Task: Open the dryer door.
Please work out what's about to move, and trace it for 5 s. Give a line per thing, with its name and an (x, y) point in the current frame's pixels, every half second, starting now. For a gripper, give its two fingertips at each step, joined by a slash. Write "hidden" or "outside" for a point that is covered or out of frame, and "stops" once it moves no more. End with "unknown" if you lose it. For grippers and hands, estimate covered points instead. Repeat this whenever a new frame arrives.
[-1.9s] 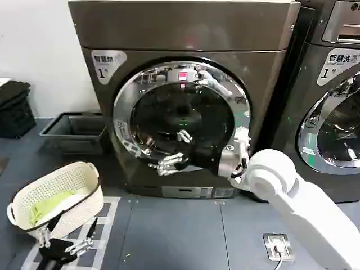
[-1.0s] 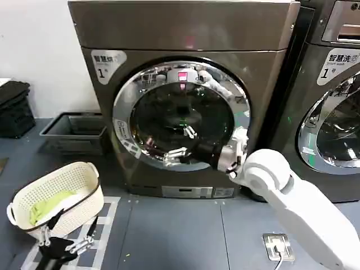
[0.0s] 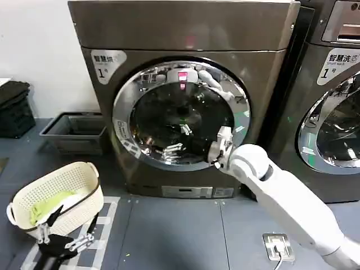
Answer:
right gripper: (166, 125)/(147, 146) (164, 125)/(145, 144) (159, 125)/(140, 142) (154, 125)/(133, 142) (148, 125)/(128, 141) (144, 125)/(123, 141) (139, 126)/(118, 142) (135, 126)/(114, 143) (131, 127)/(109, 143) stops

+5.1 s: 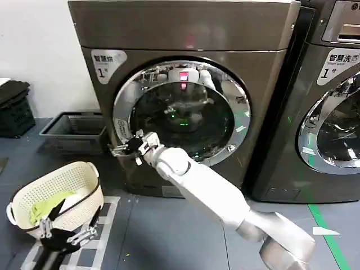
round chrome and glass dryer door: (182, 115) (181, 117) (178, 122) (178, 129) (178, 136) (182, 146) (184, 148) (190, 155) (201, 166) (214, 176) (240, 183)
left gripper: (65, 199)/(101, 205) (60, 201)/(96, 208) (34, 194)/(70, 198) (37, 174)/(71, 179) (57, 155)/(88, 163) (62, 141)/(94, 149) (107, 139)/(123, 164) (141, 139)/(151, 173) (167, 141)/(178, 177) (192, 143)/(205, 181) (213, 144)/(226, 179)
right gripper: (129, 128)/(107, 145) (127, 131)/(105, 148) (125, 141)/(101, 162) (127, 152)/(111, 182) (133, 163)/(120, 194) (143, 181)/(130, 219) (178, 176)/(170, 212) (233, 174)/(223, 204) (279, 177)/(266, 201) outside outside

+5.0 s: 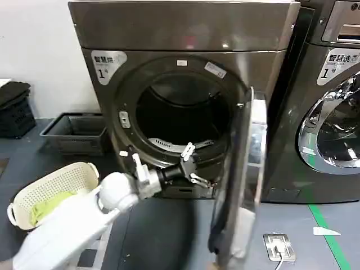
round chrome and glass dryer door: (240, 183) (290, 188) (311, 182) (327, 169) (333, 148) (334, 150) stops
left gripper: (213, 144)/(226, 179) (242, 150)/(256, 184) (255, 145)/(270, 177) (266, 139)/(282, 168) (273, 142)/(291, 171) (266, 148)/(284, 179) (232, 155)/(253, 186) (170, 164)/(192, 189) (114, 166)/(138, 176) (80, 143)/(100, 149) (62, 136)/(80, 143)

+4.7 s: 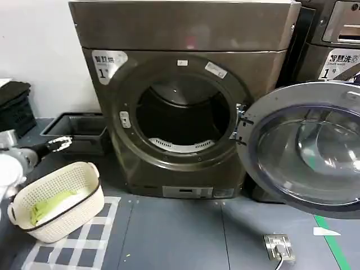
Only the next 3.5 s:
left gripper: (66, 134)/(84, 138) (59, 138)/(77, 146) (52, 143)/(69, 153) (44, 157)/(60, 166) (41, 168)/(56, 174) (41, 172)/(55, 177) (42, 173)/(56, 179) (43, 175)/(56, 181)

